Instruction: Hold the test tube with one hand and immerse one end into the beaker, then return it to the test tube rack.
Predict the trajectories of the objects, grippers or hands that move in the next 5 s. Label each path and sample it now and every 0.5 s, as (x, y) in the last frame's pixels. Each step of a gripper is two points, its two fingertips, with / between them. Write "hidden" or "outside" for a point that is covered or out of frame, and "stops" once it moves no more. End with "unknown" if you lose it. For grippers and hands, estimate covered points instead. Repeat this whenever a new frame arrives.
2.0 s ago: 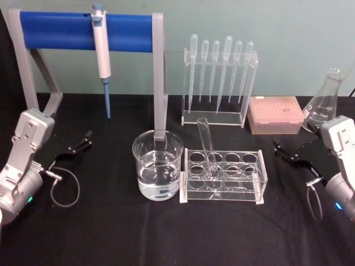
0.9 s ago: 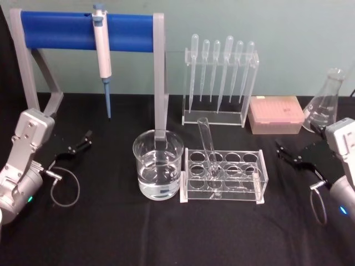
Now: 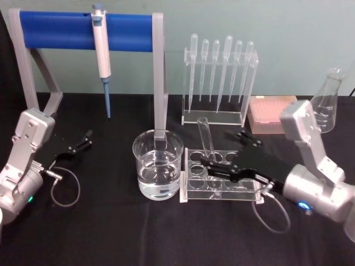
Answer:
clear glass test tube: (210, 157) (210, 157) (211, 154) (215, 142) (217, 136) (220, 129) (221, 124) stops
robot's right gripper: (202, 162)/(225, 137) (192, 156)/(211, 134) (196, 149)/(205, 139) (208, 123)/(214, 117) (214, 108)/(220, 102) stops

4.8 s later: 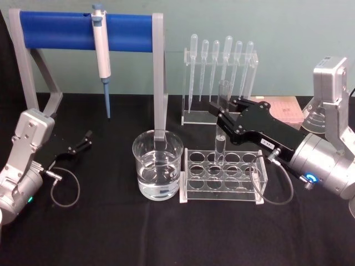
clear glass test tube: (221, 124) (221, 124) (192, 102) (173, 121) (159, 137) (159, 139) stops
robot's right gripper: (213, 109)/(219, 104) (213, 109)/(219, 103) (180, 86)/(186, 80) (151, 101)/(157, 95) (148, 127)/(154, 121) stops

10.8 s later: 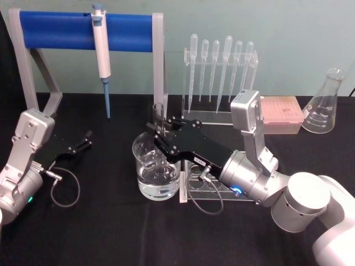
clear glass test tube: (159, 141) (159, 141) (159, 141) (159, 141) (159, 141) (159, 141) (160, 138) (168, 115) (198, 87) (226, 118) (221, 136)
robot's right gripper: (149, 129)/(155, 123) (149, 129)/(155, 123) (149, 129)/(155, 123) (149, 129)/(155, 123) (149, 129)/(155, 123) (149, 129)/(155, 123) (149, 129)/(155, 123) (154, 95)/(161, 89) (199, 64)/(207, 57) (219, 104)/(226, 98) (213, 123)/(220, 117)

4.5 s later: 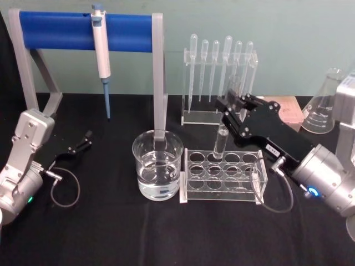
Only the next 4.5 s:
clear glass test tube: (226, 118) (221, 136) (220, 140) (217, 147) (213, 154) (209, 158) stops
robot's right gripper: (219, 104)/(226, 98) (213, 123)/(220, 117) (212, 126)/(219, 121) (207, 135)/(213, 130) (202, 142)/(209, 137) (202, 153)/(219, 137) (239, 164)/(271, 144) (287, 149)/(322, 138) (281, 152)/(316, 140) (281, 151)/(316, 139)

